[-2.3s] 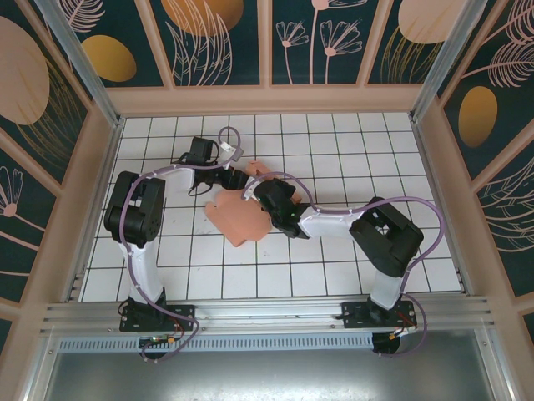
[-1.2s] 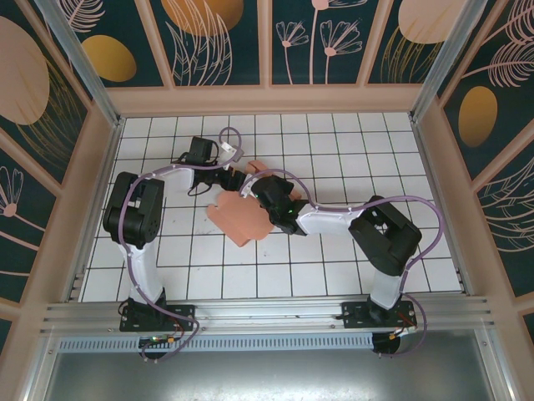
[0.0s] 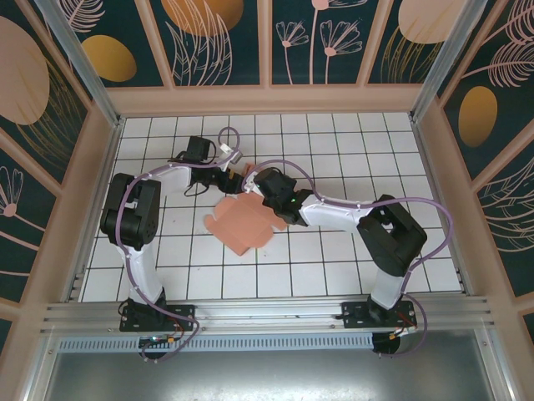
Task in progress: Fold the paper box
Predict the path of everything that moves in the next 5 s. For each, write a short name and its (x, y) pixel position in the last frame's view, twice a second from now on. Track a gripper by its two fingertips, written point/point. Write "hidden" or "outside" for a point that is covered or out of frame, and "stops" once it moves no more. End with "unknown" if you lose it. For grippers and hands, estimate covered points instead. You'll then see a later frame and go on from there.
salmon paper box: (249, 210) (253, 206) (266, 202) (270, 200) (272, 199) (272, 198) (270, 200) stops
robot's left gripper: (240, 179)/(249, 185) (227, 163)/(241, 172) (216, 159)/(229, 163) (225, 160)/(237, 166) (238, 164)/(246, 169) (247, 170)/(254, 175) (253, 172)/(258, 176) (255, 176)/(259, 180) stops
robot's right gripper: (277, 181)/(277, 181) (280, 179)/(280, 179) (286, 176)/(286, 176) (287, 175)/(287, 175) (285, 175)/(285, 175) (286, 177)/(286, 177) (285, 177)/(285, 177) (286, 178)/(286, 178) (287, 178)/(287, 178) (285, 177)/(285, 177) (284, 174)/(284, 174)

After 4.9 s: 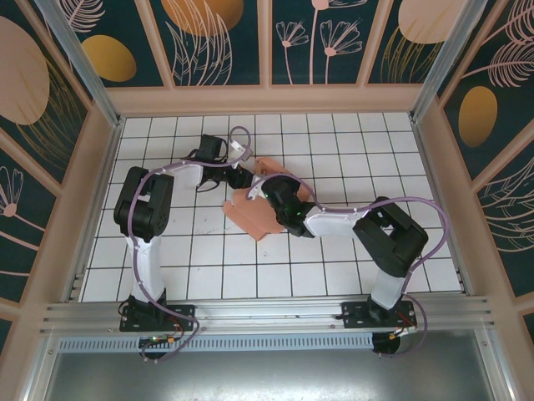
robot's left gripper: (251, 176)/(256, 180) (251, 176)/(256, 179) (245, 173)/(253, 179) (226, 158)/(240, 164) (229, 157)/(238, 161) (244, 170)/(250, 173) (257, 177)/(267, 183) (268, 175)/(274, 176) (268, 181)/(274, 180) (270, 174)/(277, 171) (264, 166)/(273, 165)
robot's right gripper: (285, 175)/(285, 175) (284, 174)/(284, 174) (286, 175)/(286, 175) (294, 171)/(295, 171) (298, 178)/(298, 177) (298, 177)/(298, 177) (303, 178)/(303, 178) (306, 181)/(306, 181) stops

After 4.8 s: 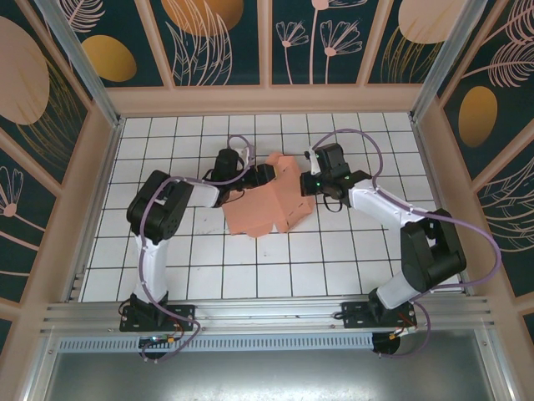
robot's left gripper: (269, 175)/(276, 172) (240, 150)/(260, 151) (218, 154)/(240, 154) (236, 166)/(245, 165) (253, 192)/(258, 190) (250, 191)/(255, 188) (245, 192)/(250, 187) (230, 177)/(239, 170) (233, 151)/(244, 145) (251, 160)/(258, 157) (257, 175)/(265, 173)
robot's right gripper: (303, 182)/(303, 182) (307, 182)/(308, 182) (302, 171)/(302, 171) (301, 172)/(301, 172) (297, 172)/(297, 171) (297, 175)/(297, 175) (293, 176)/(293, 176) stops

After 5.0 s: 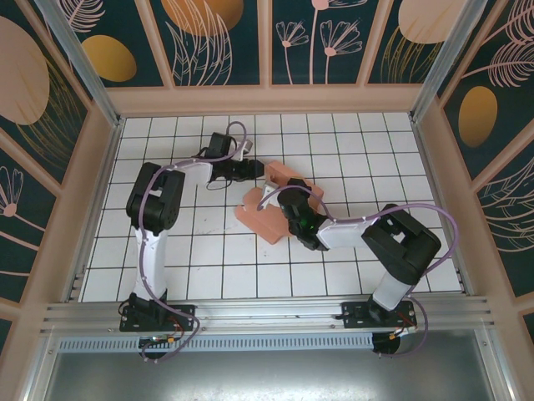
robot's right gripper: (295, 179)/(295, 179) (297, 180)/(297, 180) (296, 180)/(296, 180) (295, 179)/(295, 179) (293, 180)/(293, 180) (292, 180)/(292, 180) (291, 180)/(291, 180) (291, 181)/(291, 181) (289, 181)/(289, 181) (287, 181)/(287, 181) (278, 193)/(285, 176)

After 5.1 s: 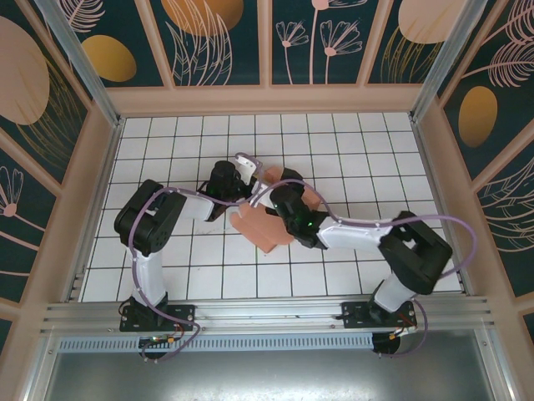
salmon paper box: (275, 209) (273, 212) (271, 216) (269, 221) (269, 221) (268, 221) (267, 222) (267, 222) (268, 222) (269, 219) (274, 197)
robot's left gripper: (266, 181)/(266, 181) (264, 182)/(264, 182) (259, 189)/(259, 189) (255, 192)/(255, 192) (255, 194)/(255, 194) (257, 191)/(259, 192) (256, 196)/(259, 198) (257, 192)/(261, 195) (263, 191)/(264, 192) (263, 190)/(264, 191) (261, 177)/(262, 177)
robot's right gripper: (274, 193)/(285, 173) (281, 174)/(306, 160) (281, 157)/(300, 158) (276, 170)/(291, 175) (261, 175)/(275, 179) (261, 179)/(270, 181) (260, 182)/(269, 183) (259, 183)/(267, 185) (259, 183)/(266, 185) (263, 175)/(278, 180) (318, 149)/(335, 155)

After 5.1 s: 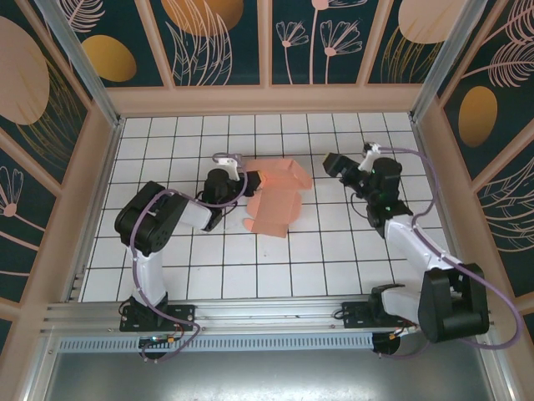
salmon paper box: (275, 192) (273, 186) (272, 180) (270, 178) (269, 176) (268, 176) (267, 173) (269, 172) (270, 171) stops
robot's left gripper: (259, 173)/(259, 173) (258, 162)/(259, 162) (259, 160)/(259, 160) (256, 159)/(257, 159) (255, 160)/(255, 159) (251, 162)/(252, 162) (252, 161)/(252, 160) (254, 162)/(254, 162) (254, 164)/(255, 164) (256, 167)/(257, 167) (259, 164)/(259, 164)
robot's right gripper: (326, 156)/(342, 163) (317, 170)/(325, 176) (297, 171)/(299, 174) (294, 165)/(296, 169) (287, 166)/(288, 168) (288, 167)/(291, 170) (292, 163)/(299, 169) (299, 154)/(306, 161) (304, 160)/(311, 167) (305, 164)/(310, 170) (297, 156)/(300, 162)

